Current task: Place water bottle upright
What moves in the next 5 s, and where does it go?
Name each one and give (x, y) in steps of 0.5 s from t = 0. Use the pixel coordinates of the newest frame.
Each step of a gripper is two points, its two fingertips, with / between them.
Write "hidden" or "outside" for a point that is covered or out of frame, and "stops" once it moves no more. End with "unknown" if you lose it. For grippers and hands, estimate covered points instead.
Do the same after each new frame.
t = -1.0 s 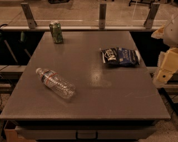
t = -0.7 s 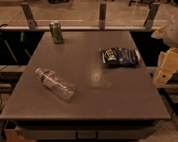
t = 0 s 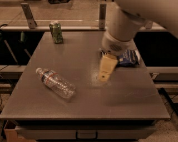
clear plastic water bottle: (56, 83) (56, 83) (56, 83) (56, 83) (56, 83) (58, 78) (59, 68) (57, 55) (52, 43) (56, 42) (60, 42)
robot gripper: (102, 82)/(111, 43) (70, 81)/(82, 44) (52, 84)/(71, 50) (40, 88)/(65, 57) (36, 91)/(60, 65) (43, 80)/(56, 66) (46, 67)/(56, 57) (46, 54)/(55, 44) (42, 40)/(50, 31) (48, 38)/(53, 28) (54, 39)/(57, 31)

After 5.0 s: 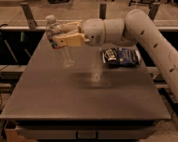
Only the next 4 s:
clear plastic water bottle: (60, 42) (58, 45) (56, 50) (57, 56) (59, 59) (61, 61) (63, 61) stops
robot gripper: (54, 39)/(57, 31) (53, 45)/(56, 35) (52, 51)/(55, 40) (52, 56)/(55, 46) (54, 58)/(57, 49) (57, 60)/(60, 50) (63, 67)/(64, 47) (74, 73)/(73, 41) (92, 69)/(91, 33)

